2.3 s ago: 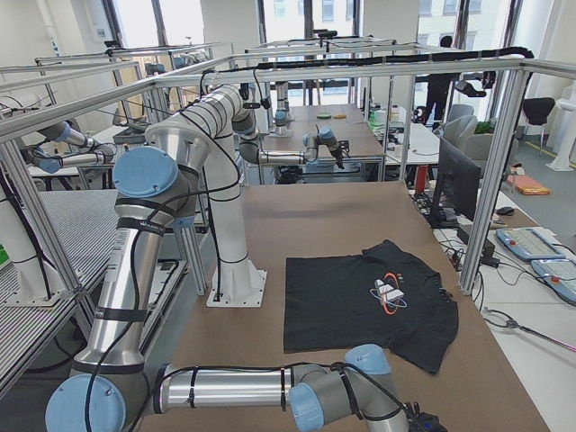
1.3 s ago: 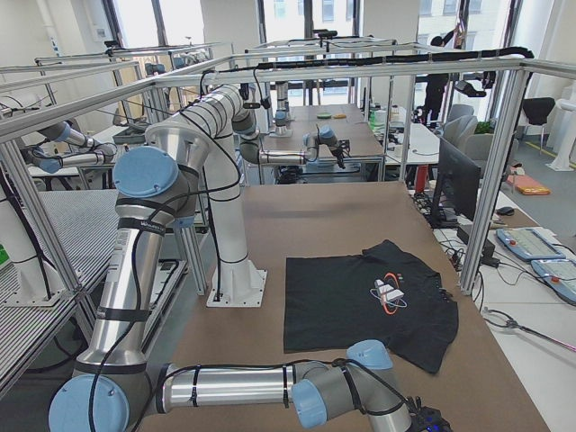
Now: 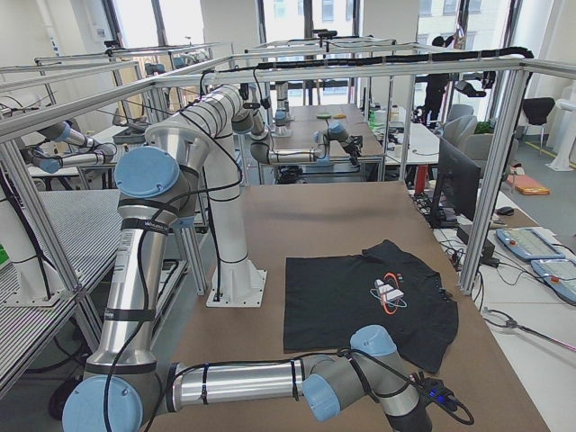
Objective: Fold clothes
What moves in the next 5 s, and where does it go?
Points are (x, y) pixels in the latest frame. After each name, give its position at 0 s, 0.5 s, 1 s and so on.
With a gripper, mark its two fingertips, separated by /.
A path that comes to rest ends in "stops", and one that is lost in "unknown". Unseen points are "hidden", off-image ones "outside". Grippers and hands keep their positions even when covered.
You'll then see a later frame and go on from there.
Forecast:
left gripper: (355, 166)/(358, 166) (363, 183)/(367, 183) (372, 200)/(375, 200) (379, 216)/(383, 215) (381, 225)/(384, 224) (382, 234)/(386, 232) (383, 242)/(387, 240) (386, 239)/(389, 238) (388, 237)/(390, 236) (390, 234)/(391, 233) (390, 247)/(393, 246)
right gripper: outside outside outside (453, 418)/(460, 415) (445, 411)/(453, 407) (438, 403)/(445, 400) (431, 396)/(438, 392) stops

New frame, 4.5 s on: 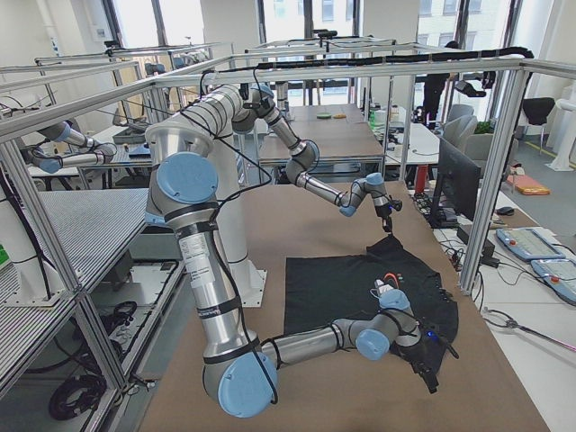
left gripper: (390, 234)/(392, 233) (390, 248)/(393, 247) (391, 258)/(393, 257) (391, 262)/(394, 261) stops
right gripper: (430, 393)/(437, 391) (429, 393)/(436, 390) (429, 391)/(435, 389) (429, 389)/(435, 386) (429, 386)/(435, 383) (430, 385)/(436, 383) (431, 386)/(437, 385) (431, 382)/(437, 381) (430, 373)/(435, 371) (427, 359)/(431, 357) (418, 324)/(422, 323)

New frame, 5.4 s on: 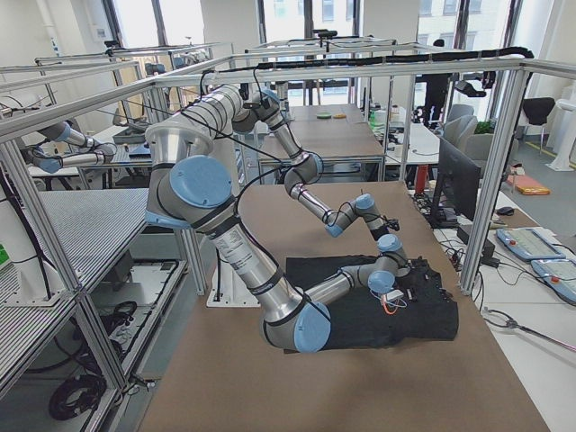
left gripper: (392, 264)/(395, 262) (392, 263)/(396, 261) (392, 258)/(398, 256) (374, 255)/(379, 253) (353, 252)/(358, 250) (327, 251)/(332, 249) (296, 253)/(301, 251) (291, 256)/(295, 254) (286, 258)/(290, 257) stops
right gripper: (410, 299)/(415, 298) (397, 290)/(402, 289) (398, 289)/(404, 287) (378, 297)/(384, 295) (355, 306)/(361, 304) (325, 320)/(331, 318) (290, 339)/(297, 336) (285, 347)/(291, 344) (280, 355)/(285, 351) stops

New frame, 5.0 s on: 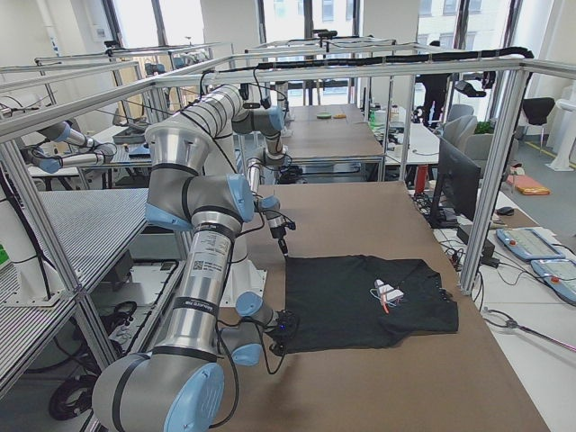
black printed t-shirt: (366, 301) (366, 301) (366, 301) (366, 301) (366, 301) (366, 301) (368, 297) (369, 294) (371, 291) (364, 292) (356, 294)
left gripper: (285, 258)/(288, 257) (285, 258)/(288, 257) (285, 258)/(288, 257) (285, 258)/(288, 257) (285, 258)/(288, 257) (287, 253)/(290, 252) (294, 242)/(296, 242) (300, 231)/(303, 231) (307, 221)/(310, 221) (311, 220)/(314, 220) (314, 220)/(317, 220)
right gripper: (280, 355)/(285, 351) (280, 356)/(285, 352) (280, 357)/(285, 354) (281, 357)/(285, 354) (283, 355)/(285, 353) (283, 348)/(285, 347) (288, 334)/(290, 333) (292, 320)/(296, 319) (297, 307)/(301, 306) stops

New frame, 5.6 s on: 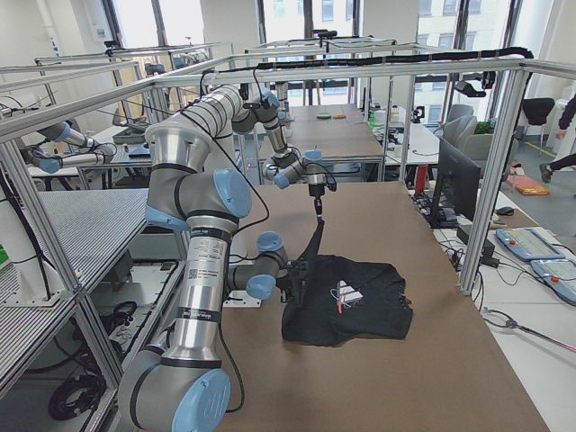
black printed t-shirt: (347, 296) (353, 296) (359, 295) (364, 295) stops
left gripper: (319, 220)/(321, 220) (340, 223)/(342, 223) (361, 227)/(363, 227) (379, 231)/(382, 230) (382, 238)/(384, 238) (379, 243)/(381, 243) (358, 242)/(361, 241) (342, 242)/(346, 242) (337, 247)/(341, 247) stops
right gripper: (298, 306)/(301, 305) (318, 309)/(321, 309) (338, 313)/(341, 312) (355, 316)/(359, 315) (362, 319)/(366, 318) (366, 320)/(371, 320) stops

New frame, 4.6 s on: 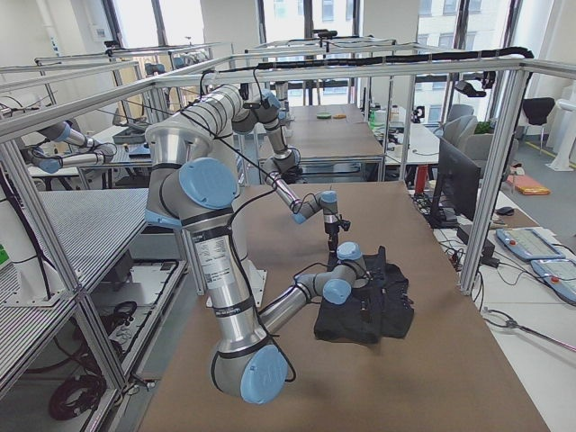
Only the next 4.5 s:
black printed t-shirt: (364, 298) (364, 295) (364, 293) (373, 289) (386, 285) stops
left gripper: (331, 253)/(335, 253) (338, 248)/(342, 247) (346, 242)/(348, 242) (369, 241)/(372, 240) (403, 241)/(406, 240) (410, 241)/(414, 240) (407, 241)/(411, 239) (403, 240)/(409, 239) stops
right gripper: (364, 321)/(371, 321) (364, 321)/(371, 321) (364, 321)/(371, 321) (364, 321)/(371, 321) (364, 321)/(371, 321) (359, 321)/(366, 320) (354, 322)/(360, 320) (348, 322)/(354, 320) stops

